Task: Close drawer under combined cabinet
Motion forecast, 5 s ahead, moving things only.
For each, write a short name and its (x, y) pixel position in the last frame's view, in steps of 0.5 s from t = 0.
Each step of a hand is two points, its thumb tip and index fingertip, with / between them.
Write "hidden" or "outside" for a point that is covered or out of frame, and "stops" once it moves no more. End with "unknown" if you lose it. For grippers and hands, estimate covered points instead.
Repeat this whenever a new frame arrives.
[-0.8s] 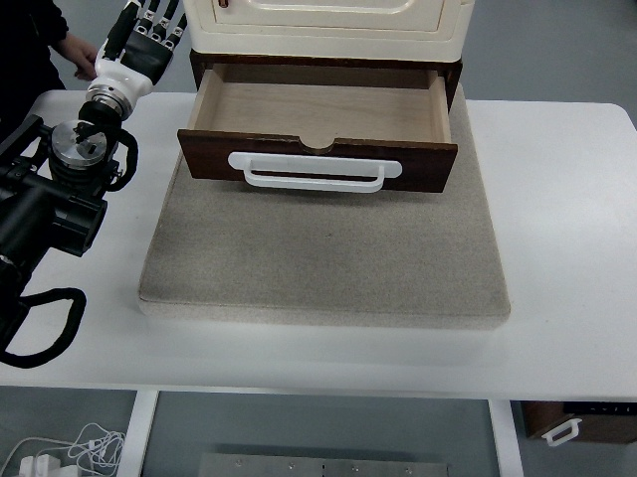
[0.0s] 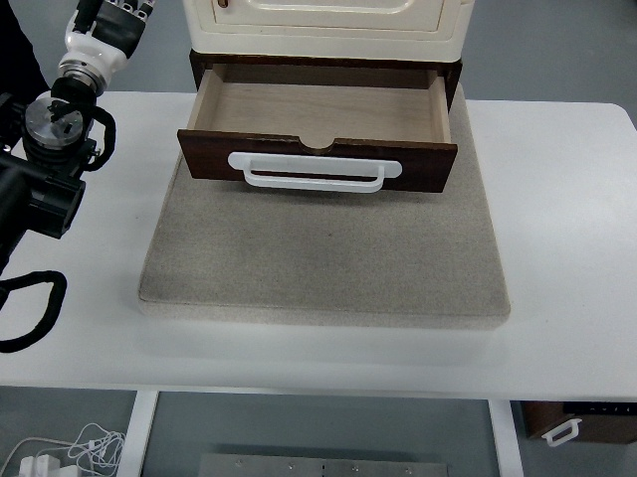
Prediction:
dark wooden drawer with white handle: (318, 130) (318, 130) (318, 130) (318, 130) (318, 130) (318, 130) (318, 130) (318, 130) (321, 124) (323, 117) (324, 109)
black and white robot hand: outside outside outside outside (489, 16)/(538, 0) (469, 154)/(533, 94) (411, 270)/(476, 190) (335, 293)/(385, 237) (325, 272)/(368, 219) (319, 251)/(357, 199) (316, 231)/(348, 181)

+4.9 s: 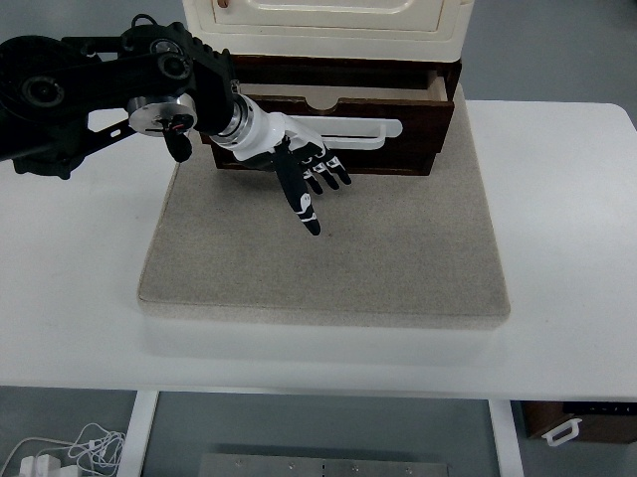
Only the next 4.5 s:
dark wooden drawer with white handle: (324, 109) (324, 104) (324, 99) stops
black and white robot hand: (317, 234)/(349, 183) (314, 218)/(341, 168) (311, 203)/(332, 153) (330, 185)/(359, 130) (365, 165)/(408, 102) outside outside outside outside outside

